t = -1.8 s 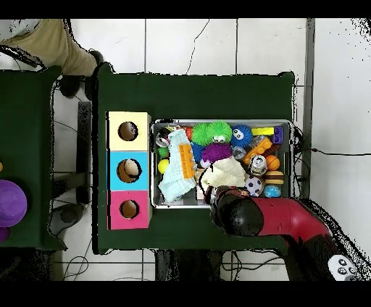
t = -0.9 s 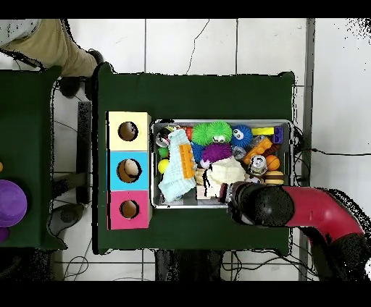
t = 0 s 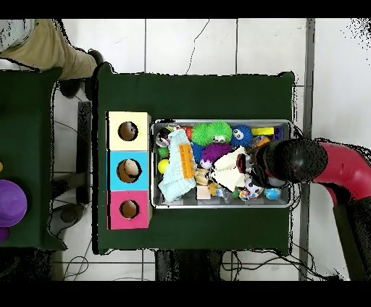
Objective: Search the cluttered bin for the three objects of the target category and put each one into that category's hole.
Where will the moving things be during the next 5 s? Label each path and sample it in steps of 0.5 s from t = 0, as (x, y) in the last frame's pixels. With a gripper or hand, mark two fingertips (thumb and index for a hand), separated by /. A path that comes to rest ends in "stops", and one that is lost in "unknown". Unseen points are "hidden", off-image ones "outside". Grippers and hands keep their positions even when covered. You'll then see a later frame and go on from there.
cream cloth: (231, 170) (228, 168) (227, 167) (226, 166) (221, 163) (192, 162) (178, 164) (182, 166) (186, 166) (188, 168) (188, 171)
gripper: (245, 163)/(245, 163) (231, 158)/(231, 158) (230, 152)/(230, 152) (230, 148)/(230, 148) (211, 139)/(211, 139) (162, 145)/(162, 145) (155, 159)/(155, 159) (160, 163)/(160, 163) (179, 164)/(179, 164) (180, 164)/(180, 164) (175, 166)/(175, 166)

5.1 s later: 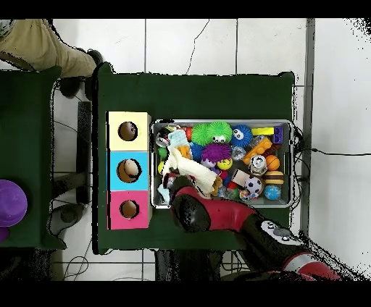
gripper: (175, 168)/(175, 168) (176, 171)/(176, 171) (169, 178)/(169, 178) (164, 191)/(164, 191) (166, 182)/(171, 182) (171, 177)/(183, 179) (197, 172)/(209, 176) (216, 176)/(227, 180) (206, 181)/(217, 184) (206, 181)/(216, 183) (212, 183)/(222, 186)

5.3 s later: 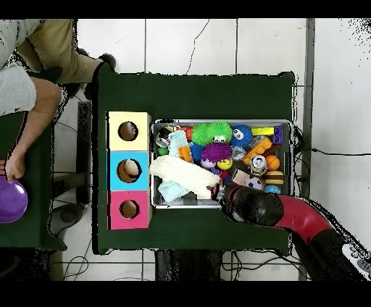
gripper: (212, 187)/(222, 190) (211, 189)/(220, 192) (216, 185)/(226, 186) (233, 174)/(244, 175) (244, 167)/(255, 167) (248, 170)/(260, 170) (250, 175)/(261, 174) (249, 180)/(260, 179) (249, 182)/(260, 181) (249, 184)/(260, 182) (247, 189)/(258, 187)

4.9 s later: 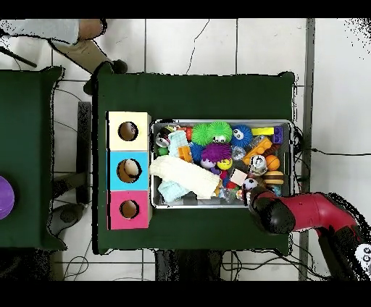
polka-dot cube: (246, 194) (247, 195) (246, 195) (245, 195) (245, 195) (245, 196) (243, 197) (243, 197) (241, 198) (236, 201) (230, 200)
small soccer ball: (251, 185) (248, 186) (245, 185) (243, 186) (242, 186) (241, 186) (236, 185) (237, 185) (235, 184) (245, 187) (245, 186)
pale wooden cube: (238, 177) (237, 173) (237, 170) stops
gripper: (247, 189)/(258, 187) (242, 195)/(253, 193) (228, 198)/(238, 195) (227, 197)/(237, 195) (227, 197)/(237, 195) (228, 197)/(236, 195) (232, 197)/(232, 197) (232, 198)/(232, 198) (230, 207)/(230, 207) (224, 210)/(224, 210) (218, 207)/(218, 207)

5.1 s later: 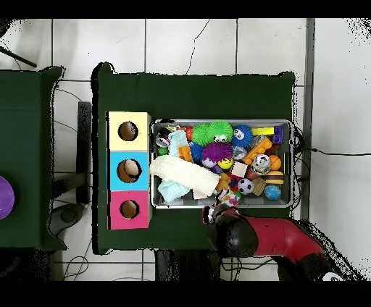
polka-dot cube: (229, 199) (220, 198) (201, 195) (184, 189) (174, 179) (167, 169) (153, 161) (133, 156) (130, 149) (133, 143) (126, 148)
gripper: (218, 206)/(218, 206) (209, 205)/(209, 205) (191, 205)/(191, 205) (168, 198)/(168, 198) (161, 188)/(161, 188) (157, 177)/(157, 177) (139, 172)/(139, 172) (121, 168)/(121, 168) (118, 158)/(118, 158) (120, 152)/(120, 152) (113, 156)/(113, 156)

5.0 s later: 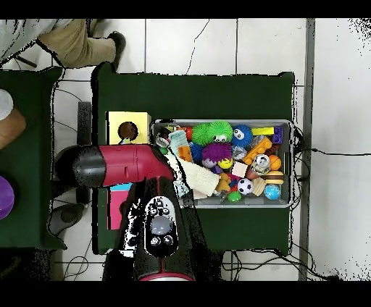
polka-dot cube: (126, 148) (116, 150) (112, 141) (109, 134) (109, 131) hidden hidden (122, 122) (126, 119) (133, 115) (137, 114)
purple bowl: (0, 198) (0, 198) (0, 198) (0, 197) (0, 195) (2, 187) (1, 192) stops
human hand: outside outside outside outside (5, 183)/(16, 185) (13, 174)/(24, 173) (12, 168)/(20, 173) outside outside outside outside
gripper: (113, 156)/(113, 156) (102, 157)/(102, 157) (96, 146)/(96, 146) (92, 139)/(92, 139) (90, 137)/(90, 137) (103, 132)/(103, 132) (108, 131)/(108, 131) (111, 127)/(111, 127) (114, 124)/(114, 124) (118, 118)/(118, 118) (123, 117)/(123, 117)

